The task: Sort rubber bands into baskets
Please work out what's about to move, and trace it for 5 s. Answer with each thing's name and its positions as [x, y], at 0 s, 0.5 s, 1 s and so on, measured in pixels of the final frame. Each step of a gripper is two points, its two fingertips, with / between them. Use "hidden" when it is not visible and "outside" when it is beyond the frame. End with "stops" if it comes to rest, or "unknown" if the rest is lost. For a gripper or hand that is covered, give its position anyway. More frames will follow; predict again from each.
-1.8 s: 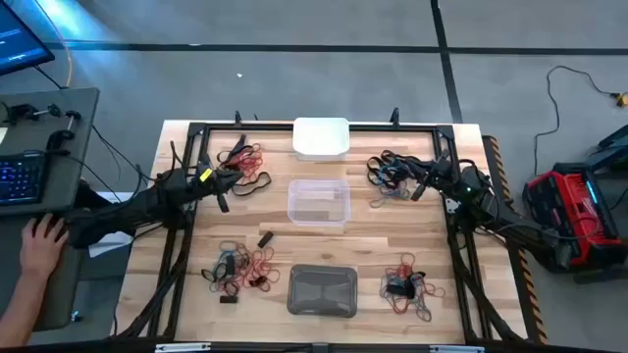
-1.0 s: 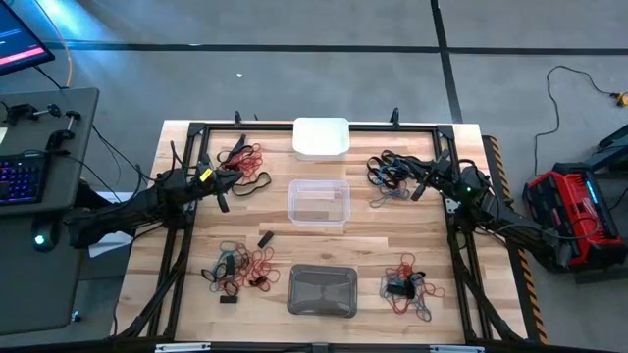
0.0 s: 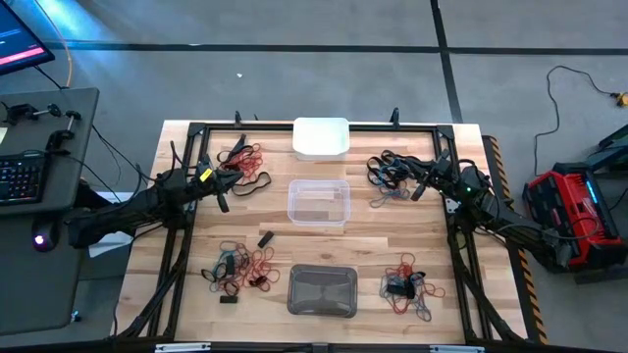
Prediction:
robot's left gripper: [244, 173]/[244, 173] [244, 173]/[244, 173] [244, 173]/[244, 173] [245, 177]/[245, 177] [247, 183]/[247, 183] [250, 186]/[250, 186] [251, 186]/[251, 186] [250, 185]/[250, 185] [250, 180]/[250, 180] [252, 180]/[252, 180] [257, 183]/[258, 186]

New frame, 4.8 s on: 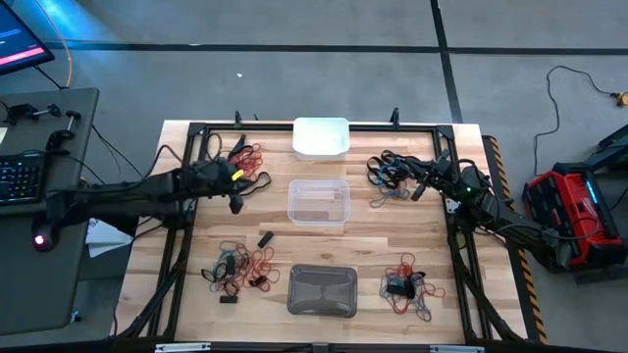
black rubber band: [252, 183] [252, 183] [253, 183] [255, 183] [263, 178] [292, 155] hidden hidden [321, 146] stops
robot's left gripper: [254, 183]/[254, 183] [258, 181]/[262, 188] [256, 179]/[263, 189] [256, 181]/[261, 189] [272, 176]/[272, 177] [295, 139]/[295, 139] [316, 127]/[316, 127] [323, 133]/[323, 133] [320, 140]/[320, 142] [322, 133]/[323, 138] [307, 131]/[307, 131]

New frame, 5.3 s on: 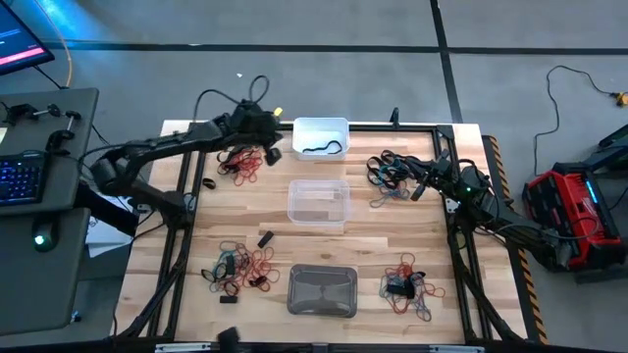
black rubber band: [234, 157] [234, 157] [234, 157] [234, 157] [234, 157] [235, 157] [237, 156] [260, 145] [283, 135] [301, 130] [312, 134]
robot's left gripper: [280, 136]/[280, 136] [247, 143]/[247, 143] [242, 147]/[244, 150] [241, 147]/[244, 150] [242, 149]/[245, 152] [244, 151]/[244, 151] [248, 139]/[248, 140] [266, 124]/[266, 124] [283, 117]/[283, 117] [307, 115]/[307, 115] [318, 126]/[318, 126]

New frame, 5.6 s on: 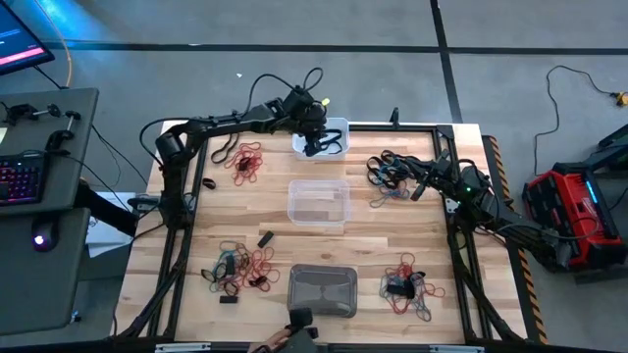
robot's left gripper: [325, 130]/[327, 136] [336, 144]/[337, 150] [320, 163]/[321, 169] [312, 181]/[312, 187] [312, 189]/[312, 196] [312, 189]/[312, 196] [312, 189]/[312, 196] [312, 194]/[311, 200] stops
robot's right gripper: [405, 160]/[405, 160] [405, 160]/[405, 160] [405, 160]/[405, 160] [404, 160]/[404, 160] [399, 169]/[399, 169] [394, 188]/[395, 183] [390, 208]/[391, 205] [400, 240]/[400, 237] [407, 257]/[408, 250] [408, 256]/[408, 255] [389, 242]/[389, 242]

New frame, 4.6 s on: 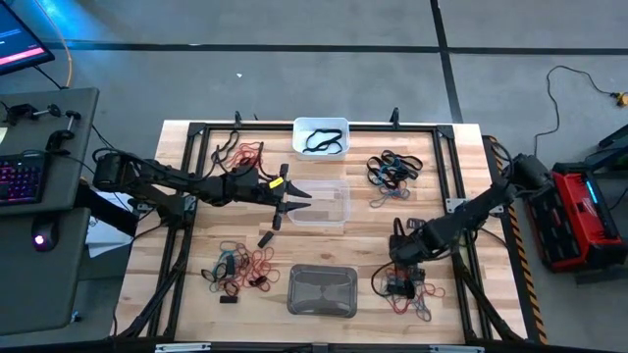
red rubber band: hidden hidden hidden hidden [377, 234] [379, 234] [379, 223] [380, 208] [379, 211] stops
tangle of red rubber bands: [400, 275] [394, 270] [386, 259] [377, 248] [368, 237] [372, 245] [375, 235] [380, 220] [377, 222] [374, 224] [371, 228]
short wide black band: [409, 288] [404, 283] hidden hidden hidden [395, 252] stops
robot's left gripper: [312, 198]/[311, 204] [312, 198]/[311, 204] [312, 198]/[311, 204] [312, 198]/[311, 204] [311, 199]/[311, 205] [311, 199]/[311, 205] [311, 199]/[311, 205] [311, 200]/[311, 206] [323, 204]/[323, 206] [343, 215]/[343, 215] [355, 225]/[355, 225]
robot's right gripper: [405, 255]/[405, 254] [385, 237]/[385, 237] [368, 215]/[368, 215] [366, 209]/[366, 209] [398, 223]/[398, 223] [400, 214]/[400, 214] [394, 185]/[394, 185] [390, 195]/[390, 195] [388, 203]/[388, 203] stops

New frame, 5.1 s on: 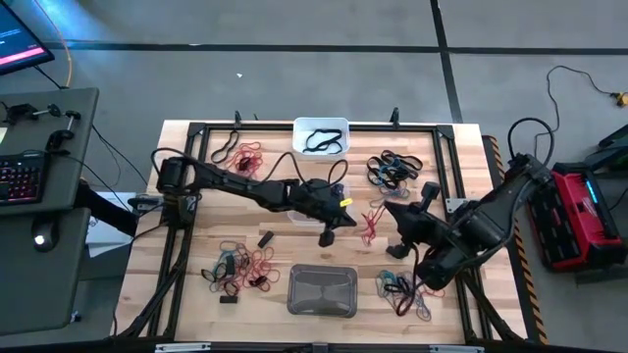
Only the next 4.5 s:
red rubber band: [376, 214] [376, 217] [375, 218] [372, 218] [370, 214] [359, 205] hidden hidden hidden hidden
tangle of red rubber bands: [370, 229] [368, 232] [367, 238] [368, 248] stops
robot's left gripper: [357, 224]/[357, 224] [370, 221]/[370, 221] [373, 223]/[373, 223] [366, 215]/[366, 215] [357, 211]/[357, 211] [331, 198]/[331, 198] [309, 192]/[309, 192] [301, 190]/[301, 190] stops
robot's right gripper: [385, 203]/[385, 203] [382, 208]/[382, 208] [381, 209]/[381, 209] [381, 207]/[381, 207] [379, 205]/[379, 205] [364, 192]/[364, 192] [332, 186]/[332, 186] [311, 189]/[311, 189] [314, 203]/[316, 198] [317, 201]/[318, 198]

